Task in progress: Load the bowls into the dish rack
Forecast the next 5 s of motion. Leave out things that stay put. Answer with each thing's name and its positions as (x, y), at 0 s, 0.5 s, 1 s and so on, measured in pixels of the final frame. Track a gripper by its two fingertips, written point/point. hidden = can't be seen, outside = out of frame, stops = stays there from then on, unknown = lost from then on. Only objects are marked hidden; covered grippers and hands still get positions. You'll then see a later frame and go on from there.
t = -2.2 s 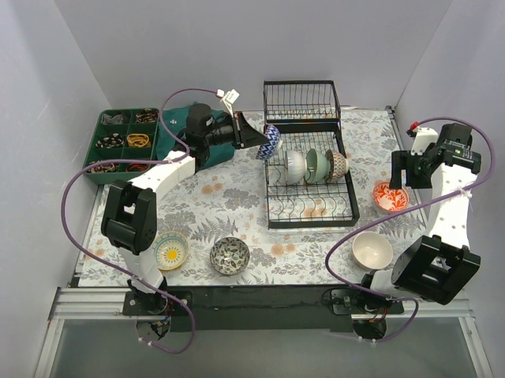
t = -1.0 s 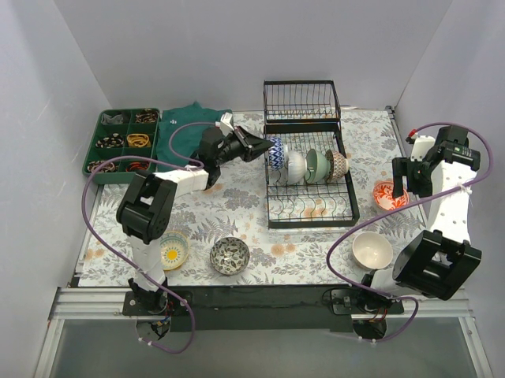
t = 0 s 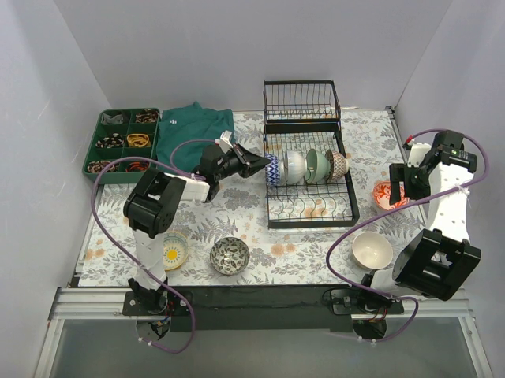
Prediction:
pink bowl with dark floral interior: (230, 256) (230, 256) (230, 256) (230, 256) (231, 254) (232, 251) (232, 251) (232, 251) (245, 243) (304, 212) (340, 194)
robot's left gripper: (269, 161)/(270, 160) (270, 164)/(272, 158) (241, 152)/(245, 145) (238, 214)/(237, 230) (226, 280)/(218, 293) (234, 275)/(229, 286) (241, 263)/(238, 278) (236, 263)/(235, 270) (241, 256)/(241, 258) (307, 213)/(308, 215) (343, 190)/(344, 191)
robot's right gripper: (391, 202)/(416, 202) (390, 204)/(415, 204) (388, 201)/(412, 201) (382, 199)/(406, 197) (378, 207)/(403, 203) (379, 204)/(404, 201) (378, 204)/(402, 201) (378, 203)/(402, 200) (378, 201)/(402, 198) (389, 194)/(417, 193) (393, 200)/(421, 201)

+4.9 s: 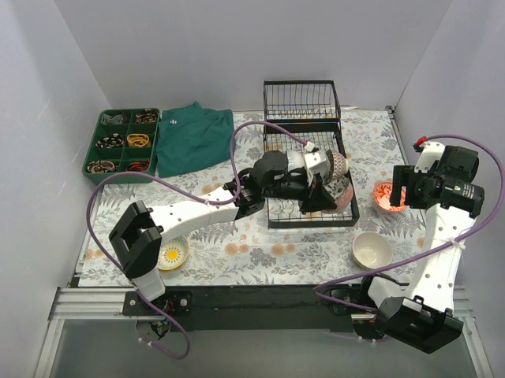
pink bowl with dark floral interior: (338, 195) (348, 193) (350, 201) (350, 202) (350, 201) (344, 200) stops
robot's left gripper: (336, 203)/(337, 205) (352, 187)/(354, 187) (352, 192)/(354, 191) (351, 193)/(353, 192) (352, 193)/(353, 192) (342, 191)/(343, 190) (331, 198)/(341, 189) (288, 183)/(299, 189) (198, 233)/(210, 249) (173, 261)/(180, 270) (176, 261)/(179, 266)
robot's right gripper: (392, 199)/(420, 200) (394, 203)/(423, 205) (397, 205)/(426, 206) (392, 215)/(421, 216) (392, 218)/(420, 219) (392, 222)/(420, 223) (394, 223)/(423, 224) (389, 224)/(417, 224) (385, 214)/(412, 213) stops

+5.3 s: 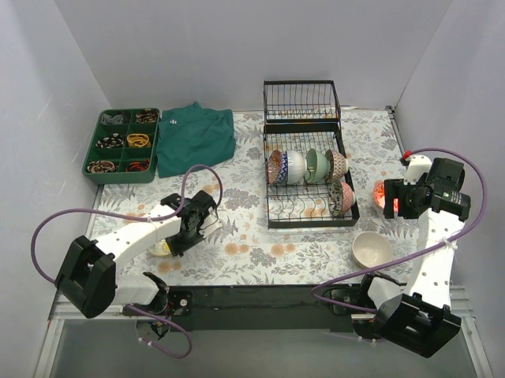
yellow patterned bowl: (166, 239) (226, 179) (279, 170) (322, 168) (328, 186) (328, 194) (323, 198) stops
robot's left gripper: (174, 253)/(175, 255) (237, 166)/(238, 168) (294, 180)/(295, 181) (319, 169)/(320, 168) (327, 187)/(329, 187) (326, 196)/(327, 196) (321, 200)/(323, 200) (322, 202)/(323, 201) (317, 199)/(320, 199) (310, 190)/(316, 189) (282, 203)/(287, 206)
robot's right gripper: (386, 211)/(412, 211) (387, 213)/(414, 212) (391, 212)/(419, 213) (393, 212)/(421, 213) (393, 215)/(421, 216) (393, 216)/(421, 217) (393, 217)/(421, 218) (393, 217)/(420, 218) (393, 217)/(420, 218) (392, 219)/(420, 219) (384, 244)/(384, 244)

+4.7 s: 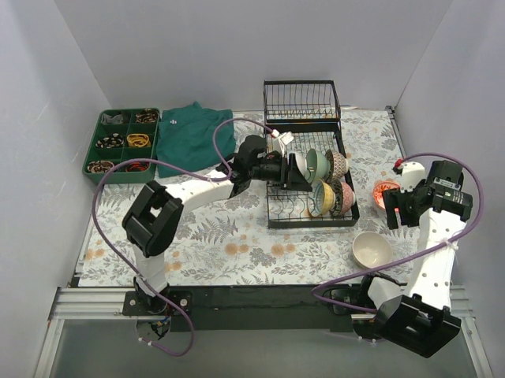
beige bowl with white interior: (372, 250) (372, 250) (368, 249) (342, 244) (296, 245) (285, 246) (284, 246) hidden hidden (319, 188) (327, 165)
robot's left gripper: (307, 190)/(313, 190) (267, 197)/(273, 203) (233, 187)/(241, 194) (211, 175)/(220, 180) (203, 178)/(213, 184) (213, 178)/(222, 192) (270, 239)/(267, 258) (287, 255)/(286, 275) (285, 260)/(285, 262) (316, 226)/(317, 229) (331, 158)/(333, 159)
robot's right gripper: (389, 224)/(415, 219) (377, 249)/(377, 249) (357, 247)/(357, 247) (327, 244)/(327, 244) (281, 251)/(281, 251) (288, 243)/(284, 232) (340, 199)/(361, 178) (368, 196)/(401, 187) (367, 203)/(400, 195) (363, 202)/(393, 194) (362, 201)/(392, 193)

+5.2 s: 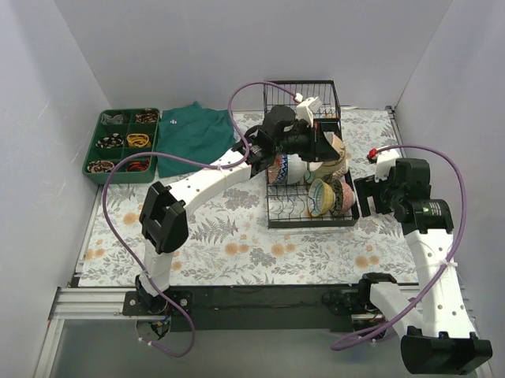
beige bowl with white interior: (331, 154) (314, 163) (305, 174) (308, 189) (305, 195) (307, 200) (307, 201) (304, 200) (303, 198) (309, 197) (308, 197)
robot's left gripper: (337, 154)/(338, 155) (316, 150)/(317, 149) (301, 176)/(302, 176) (310, 184)/(311, 184) (308, 191)/(309, 191) (309, 199)/(310, 198) (311, 195)/(312, 194) (308, 198)/(310, 197) (305, 202)/(309, 200) (303, 185)/(308, 194) (294, 194)/(290, 209)
robot's right gripper: (363, 203)/(392, 194) (363, 205)/(390, 195) (361, 205)/(387, 196) (363, 200)/(390, 190) (366, 200)/(393, 189) (370, 199)/(397, 189) (371, 200)/(398, 189) (371, 200)/(398, 189) (372, 204)/(399, 192) (370, 203)/(397, 192) (374, 203)/(403, 194)

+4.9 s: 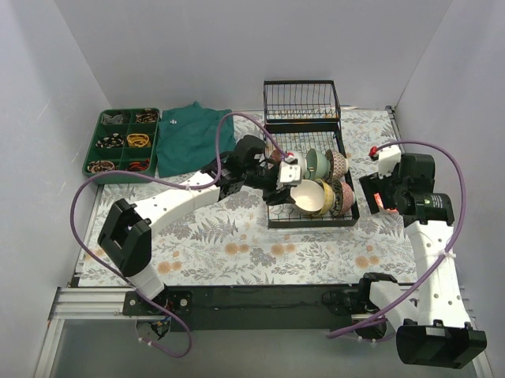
beige bowl with white interior: (308, 197) (308, 197) (308, 197) (301, 196) (298, 193) (299, 189) (302, 184) (302, 185) (302, 203) (311, 201) (300, 198)
robot's left gripper: (296, 187)/(296, 202) (294, 197)/(289, 211) (300, 204)/(296, 214) (294, 211)/(293, 214) (296, 209)/(295, 212) (310, 179)/(311, 182) (306, 175)/(308, 176) (303, 182)/(305, 181) (308, 197)/(309, 196) (313, 194)/(314, 192) (300, 192)/(301, 190)
robot's right gripper: (373, 200)/(401, 189) (375, 204)/(405, 196) (372, 209)/(401, 201) (369, 206)/(397, 198) (366, 209)/(394, 201) (365, 209)/(392, 201) (367, 211)/(394, 203) (368, 216)/(394, 208) (368, 219)/(394, 210) (368, 223)/(393, 214) (367, 224)/(392, 216)

